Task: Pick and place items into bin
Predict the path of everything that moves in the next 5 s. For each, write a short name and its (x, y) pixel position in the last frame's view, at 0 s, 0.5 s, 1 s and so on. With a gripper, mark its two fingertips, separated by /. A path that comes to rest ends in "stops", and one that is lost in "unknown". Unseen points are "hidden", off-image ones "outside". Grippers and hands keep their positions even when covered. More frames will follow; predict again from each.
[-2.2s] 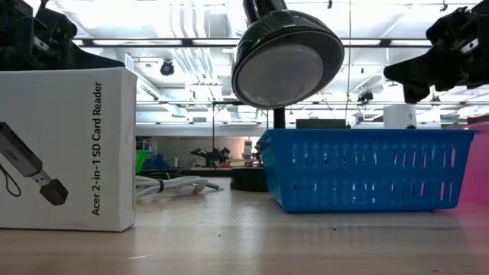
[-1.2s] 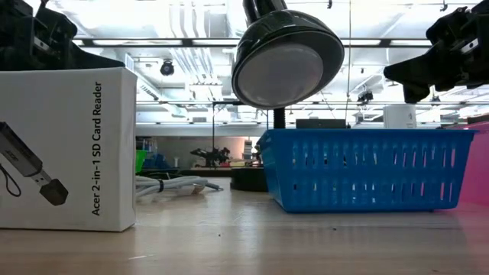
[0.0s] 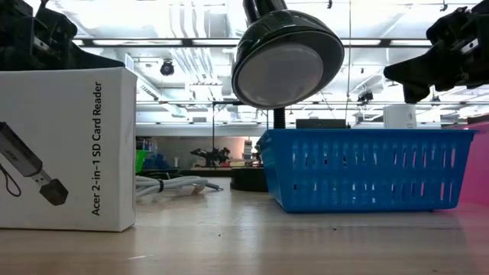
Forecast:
robot's left gripper: (121, 72)/(121, 72) (121, 72)/(121, 72) (121, 67)/(121, 67) (123, 55)/(123, 55) (129, 48)/(125, 44) (135, 42)/(131, 37) (137, 46)/(133, 41) stops
robot's right gripper: (383, 72)/(383, 73) (383, 72)/(383, 73) (383, 54)/(382, 55) (382, 34)/(379, 38) (377, 38)/(376, 45) (359, 44)/(358, 48) (341, 85)/(339, 84) (336, 112)/(333, 109) (328, 124)/(329, 120) (316, 122)/(323, 128) (320, 149)/(332, 156)

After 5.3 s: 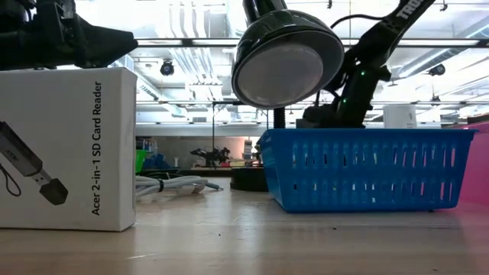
dark green coiled cable: hidden hidden hidden hidden hidden hidden (405, 97) (442, 90) (456, 102) (457, 120) hidden
robot's right gripper: (319, 165)/(333, 170) (314, 177)/(329, 182) (315, 178)/(327, 182) (324, 184)/(327, 184) (323, 165)/(323, 166) (337, 122)/(337, 122) (364, 91)/(364, 92) (409, 88)/(409, 89) (436, 109)/(435, 109) (437, 128)/(436, 128) (439, 143)/(438, 143)

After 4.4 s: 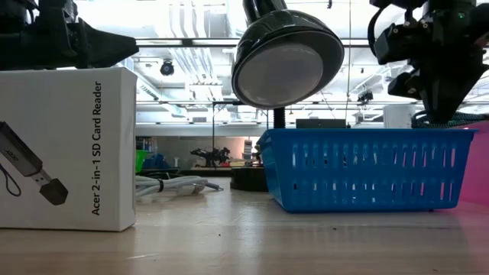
robot's right gripper: (437, 125)/(437, 125) (435, 138)/(435, 138) (441, 156)/(441, 156) (443, 166)/(442, 166) (443, 174)/(442, 174) (443, 177)/(443, 178) (441, 177)/(441, 177) (437, 168)/(431, 169) (434, 159)/(425, 161) (421, 128)/(415, 131) (387, 107)/(383, 108)

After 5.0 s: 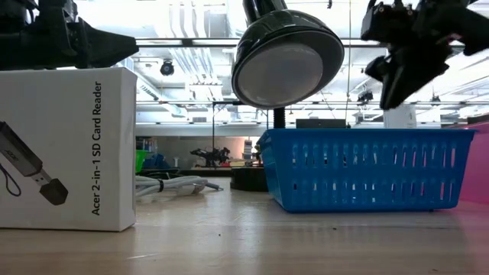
robot's left gripper: (138, 52)/(135, 48) (138, 52)/(136, 48) (138, 52)/(136, 48) (138, 51)/(136, 49) (145, 52)/(142, 50) (168, 59)/(166, 57) (180, 94)/(176, 96) (181, 123)/(174, 128) (179, 144)/(170, 153) (178, 159)/(169, 170) (178, 165)/(169, 176)
robot's right gripper: (387, 107)/(383, 108) (364, 54)/(360, 56) (353, 46)/(350, 47) (346, 49)/(344, 49) (345, 50)/(343, 50) (347, 61)/(346, 61) (348, 64)/(347, 63) stops

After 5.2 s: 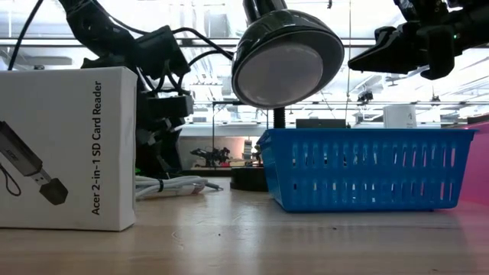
black coiled cable: (167, 180) (167, 180) (167, 180) (167, 180) (168, 179) (170, 178) (173, 172) (175, 156) (174, 137) (173, 118) (173, 99)
robot's left gripper: (178, 164)/(169, 176) (177, 166)/(170, 174) (176, 168)/(171, 173) (175, 169)/(171, 172) (174, 170)/(172, 172) (174, 169)/(173, 169) (181, 161)/(181, 161) (180, 146)/(180, 146) (170, 122)/(169, 122) (164, 102)/(164, 103) (172, 88)/(172, 88)

